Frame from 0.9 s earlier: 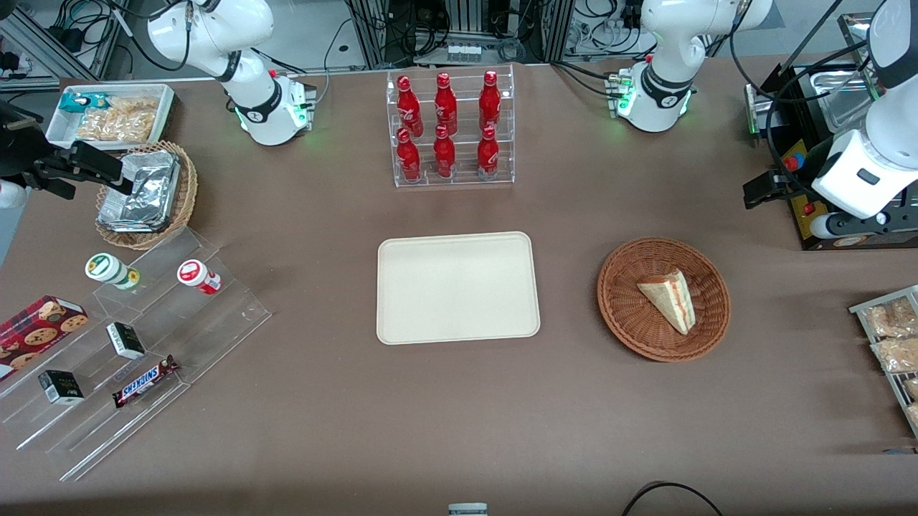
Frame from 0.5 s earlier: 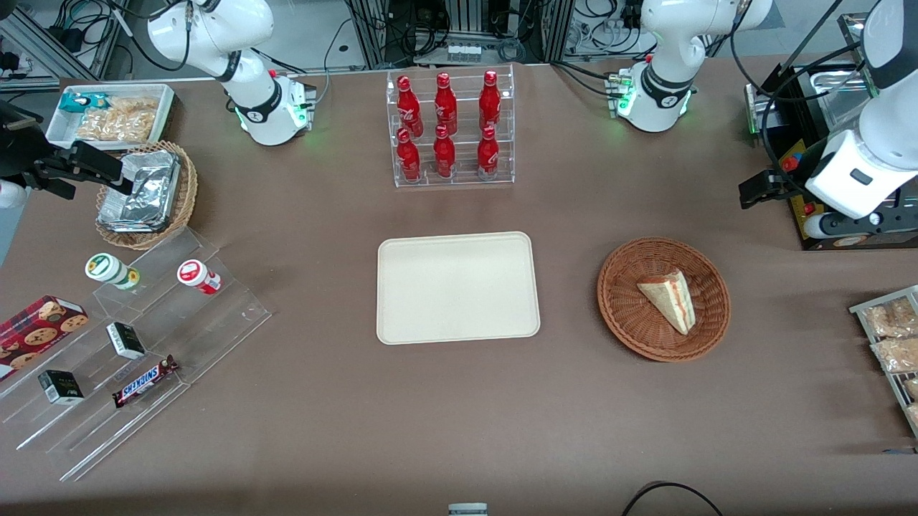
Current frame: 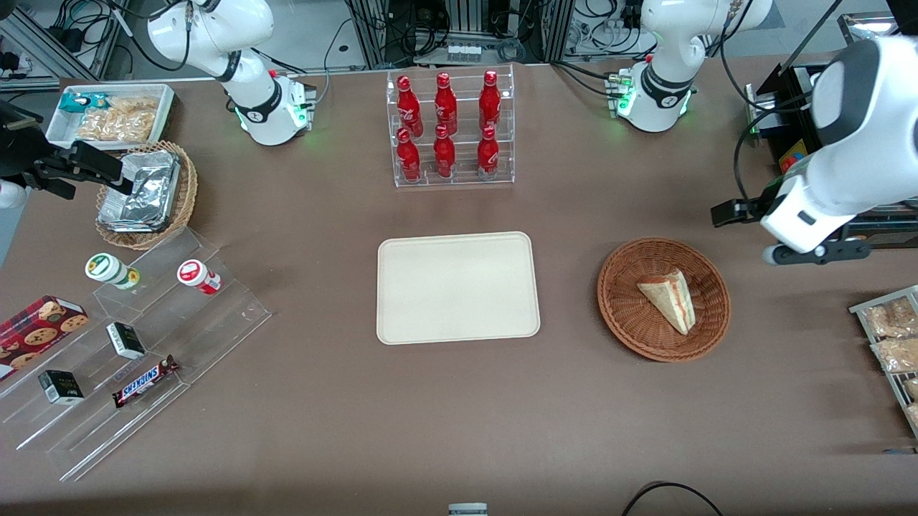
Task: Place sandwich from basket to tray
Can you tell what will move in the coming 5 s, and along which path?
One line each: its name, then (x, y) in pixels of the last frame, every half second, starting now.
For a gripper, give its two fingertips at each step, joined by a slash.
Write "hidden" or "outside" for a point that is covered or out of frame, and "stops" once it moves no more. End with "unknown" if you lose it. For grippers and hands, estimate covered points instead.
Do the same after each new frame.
triangular sandwich: (668, 300) (668, 300) (668, 300) (669, 299) (669, 297) (669, 294) (659, 293) (598, 293) (536, 294) (501, 294) (465, 294)
gripper: (718, 222)/(770, 217) (684, 247)/(729, 242) (668, 264)/(707, 252) (663, 286)/(693, 263) (656, 297)/(681, 273) (656, 294)/(673, 280) (665, 272)/(672, 269) (607, 264)/(614, 263) (532, 267)/(538, 266) (478, 271)/(484, 270) (460, 275)/(467, 274)

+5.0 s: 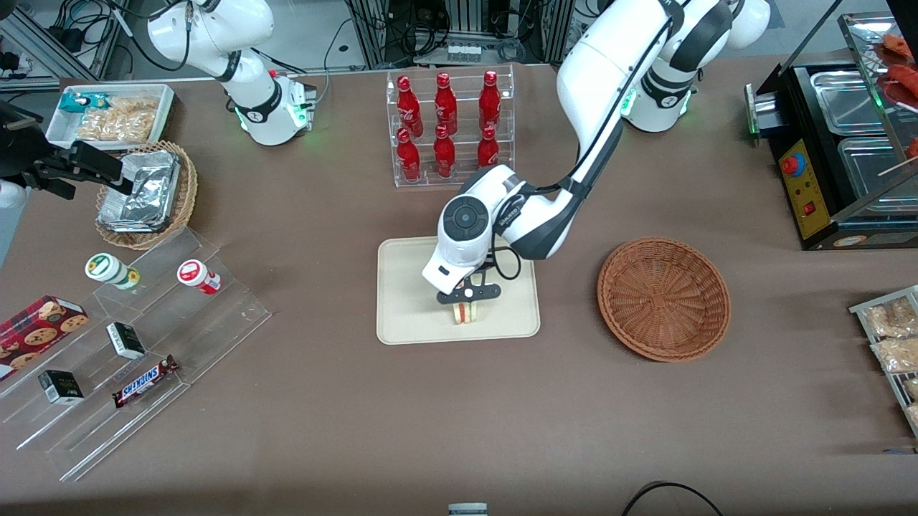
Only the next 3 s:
gripper: (460, 275)/(466, 274) (451, 274)/(467, 272) (441, 271)/(481, 266) (491, 267)/(533, 259) (560, 283)/(604, 271) (646, 265)/(695, 258) (703, 223)/(757, 220)

